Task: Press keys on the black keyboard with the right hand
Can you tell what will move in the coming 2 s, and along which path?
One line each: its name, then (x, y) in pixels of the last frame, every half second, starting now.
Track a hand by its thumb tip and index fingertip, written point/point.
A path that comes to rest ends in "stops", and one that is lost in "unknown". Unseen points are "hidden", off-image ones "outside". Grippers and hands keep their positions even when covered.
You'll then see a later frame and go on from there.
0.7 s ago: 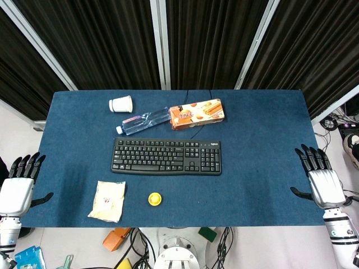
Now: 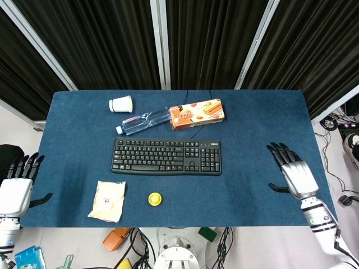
right robot hand: (269, 184)/(267, 146) (235, 178)/(226, 154) (216, 173)/(206, 159) (218, 172)/(209, 157) (219, 171)/(210, 155)

